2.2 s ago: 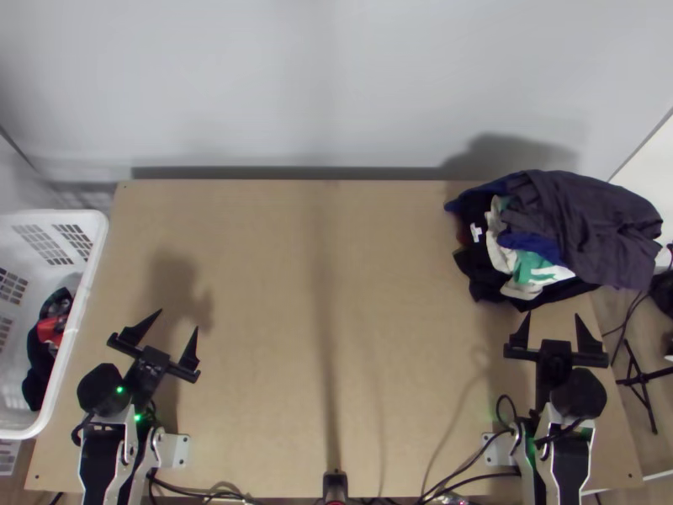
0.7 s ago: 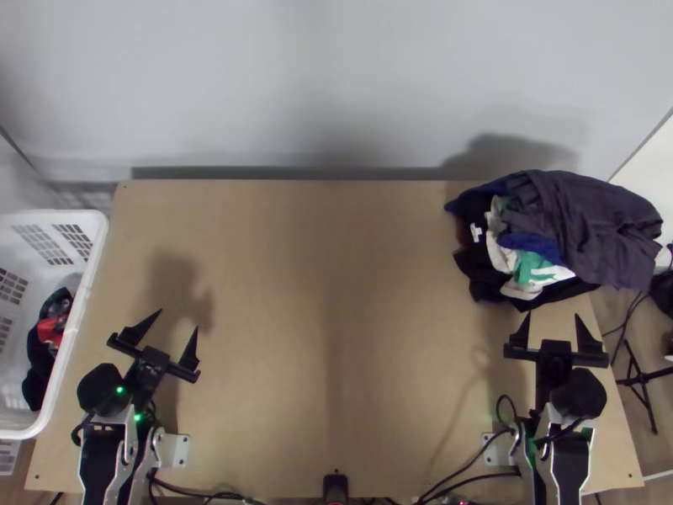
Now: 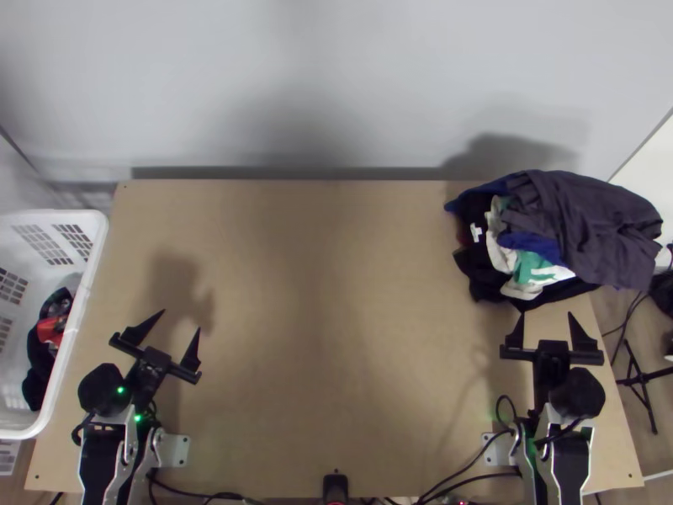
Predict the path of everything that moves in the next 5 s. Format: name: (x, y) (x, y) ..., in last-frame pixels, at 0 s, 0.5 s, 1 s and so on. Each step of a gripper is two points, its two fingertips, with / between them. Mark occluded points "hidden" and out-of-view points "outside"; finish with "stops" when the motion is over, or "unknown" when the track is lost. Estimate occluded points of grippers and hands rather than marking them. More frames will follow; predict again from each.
patterned boxer shorts with red waistband: (56, 322) (56, 322) (56, 322) (56, 322) (56, 322) (56, 322) (56, 322) (56, 322) (49, 319) (86, 258) (239, 268)
robot's left gripper: (171, 314)/(206, 335) (188, 317)/(219, 342) (146, 300)/(185, 316) (5, 276)/(55, 269) outside/(25, 307) (17, 339)/(42, 325) (40, 344)/(63, 330) (57, 336)/(66, 330) (52, 318)/(52, 318) (29, 233)/(29, 233) (249, 235)/(249, 235)
robot's right gripper: (520, 311)/(568, 312) (519, 311)/(566, 312) (531, 297)/(581, 297) (581, 266)/(640, 276) (607, 266)/(670, 283) (609, 257)/outside (615, 243)/outside (616, 228)/outside (612, 222)/outside (591, 227)/(653, 238) (575, 259)/(635, 267)

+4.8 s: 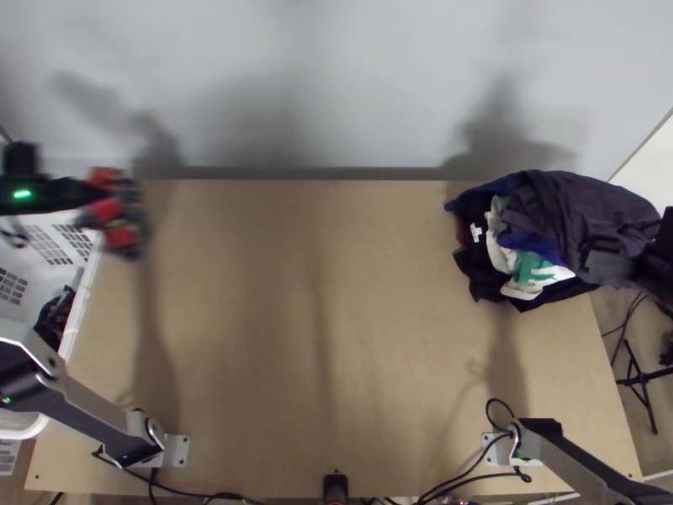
patterned boxer shorts with red waistband: (116, 214) (298, 323) (294, 364) (294, 364) (294, 364) (294, 364) (294, 364) (294, 364) (294, 364) (294, 361) (314, 316)
robot's left gripper: (119, 195)/(119, 195) (255, 282)/(262, 289) (217, 306)/(232, 319) (242, 302)/(261, 318) (244, 290)/(266, 306) (243, 290)/(265, 308) (255, 295)/(275, 314) (268, 303)/(281, 317) (264, 307)/(274, 318) (267, 313)/(267, 313) (292, 256)/(292, 256)
robot's right gripper: (581, 240)/(641, 250) (569, 268)/(628, 276) (536, 283)/(590, 285) (518, 291)/(569, 288) (515, 300)/(566, 297) (516, 309)/(566, 306) (512, 311)/(562, 308) (511, 312)/(560, 309) (509, 315)/(557, 310) (506, 319)/(554, 314) (488, 323)/(533, 314)

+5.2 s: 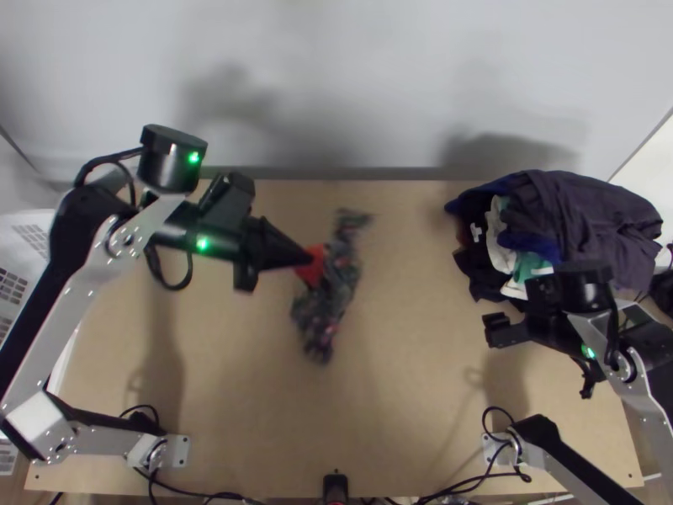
patterned boxer shorts with red waistband: (328, 288) (322, 357) (298, 360) (298, 343) (299, 338) (301, 333) (301, 325) (299, 322) (297, 323) (296, 323) (301, 303)
robot's left gripper: (314, 263)/(314, 263) (271, 332)/(271, 332) (284, 307)/(284, 307) (302, 273)/(302, 273) (308, 268)/(308, 268) (303, 259)/(303, 259) (296, 252)/(296, 252) (289, 257)/(289, 257) (281, 259)/(281, 259) (274, 260)/(274, 260) (254, 257)/(254, 257)
robot's right gripper: (478, 319)/(522, 307) (439, 318)/(477, 303) (393, 330)/(425, 307) (372, 335)/(402, 312) (329, 349)/(357, 323) (314, 368)/(339, 341) (315, 367)/(336, 342) (316, 352)/(337, 328) (318, 338)/(335, 320) (324, 328)/(326, 325) (348, 281)/(348, 281)

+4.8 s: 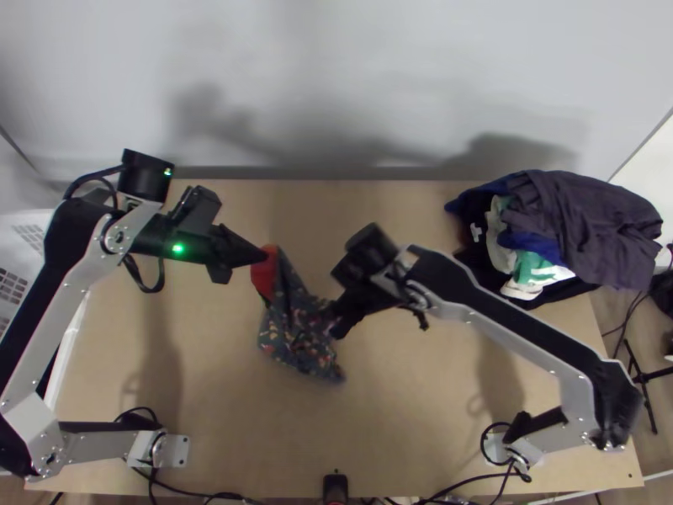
patterned boxer shorts with red waistband: (296, 322) (308, 276) (309, 297) (310, 332) (321, 341) (323, 300) (324, 304) (322, 312) (321, 326) (325, 335) (324, 337)
robot's left gripper: (265, 259)/(265, 259) (234, 253)/(234, 253) (218, 266)/(218, 266) (202, 299)/(202, 299) (257, 276)/(257, 276) (266, 233)/(266, 233) (276, 243)/(276, 243) (259, 259)/(259, 259) (257, 308)/(257, 308) (256, 355)/(256, 355) (261, 356)/(261, 356)
robot's right gripper: (331, 309)/(331, 309) (390, 228)/(391, 228) (419, 259)/(419, 258) (441, 294)/(441, 294) (393, 275)/(394, 275) (385, 227)/(385, 227) (382, 238)/(382, 238) (379, 250)/(379, 250) (381, 309)/(381, 309) (385, 352)/(385, 352) (378, 364)/(381, 360)

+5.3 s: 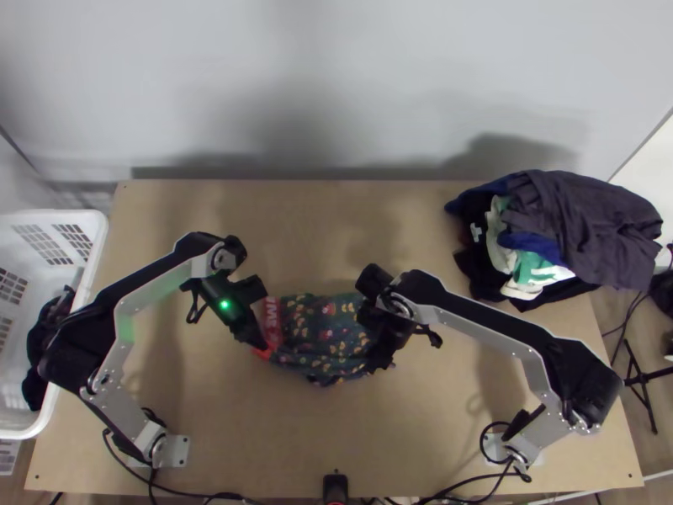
patterned boxer shorts with red waistband: (323, 338) (323, 338) (323, 338) (323, 338) (323, 338) (323, 338) (323, 338) (323, 338) (319, 337) (315, 336) (307, 336)
robot's left gripper: (264, 352)/(264, 353) (256, 345)/(262, 364) (261, 320)/(272, 333) (260, 300)/(273, 317) (270, 291)/(283, 312) (285, 297)/(295, 320) (285, 305)/(295, 327) (280, 301)/(291, 323) (273, 301)/(284, 323) (253, 295)/(264, 318) (226, 297)/(238, 321)
robot's right gripper: (373, 368)/(384, 353) (375, 381)/(395, 351) (386, 328)/(413, 317) (373, 312)/(397, 301) (353, 321)/(373, 303) (349, 309)/(366, 290) (350, 310)/(366, 291) (348, 323)/(361, 305) (357, 321)/(357, 320) (354, 316)/(355, 315) (310, 318)/(311, 318)

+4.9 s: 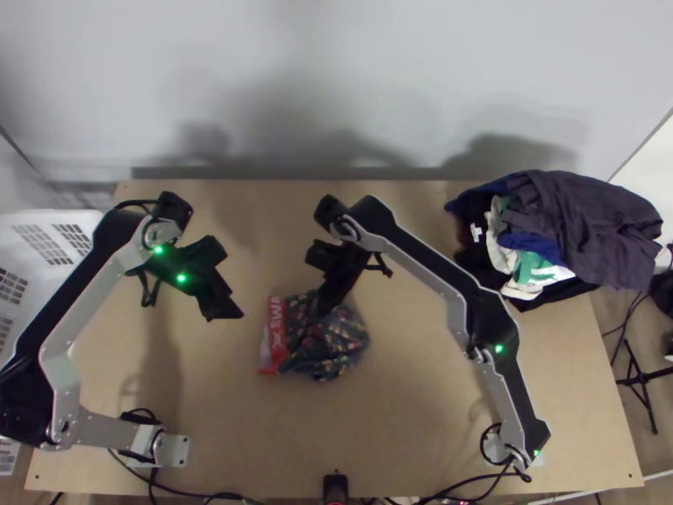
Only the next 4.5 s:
patterned boxer shorts with red waistband: (312, 336) (297, 340) (289, 344) (288, 343) (288, 343) (288, 343) (288, 343) (284, 344) (274, 350) (268, 354)
robot's left gripper: (230, 296)/(242, 320) (218, 303)/(230, 327) (216, 310)/(228, 335) (214, 316)/(226, 341) (222, 317)/(232, 344) (223, 316)/(233, 343) (220, 313)/(230, 340) (215, 313)/(226, 339) (208, 317)/(220, 344) (204, 324)/(215, 350)
robot's right gripper: (319, 317)/(320, 316) (282, 329)/(283, 329) (258, 326)/(260, 324) (255, 324)/(276, 305) (297, 326)/(316, 315) (307, 368)/(325, 356) (306, 360)/(316, 352) (301, 362)/(301, 362) (262, 365)/(262, 365) (238, 364)/(238, 364)

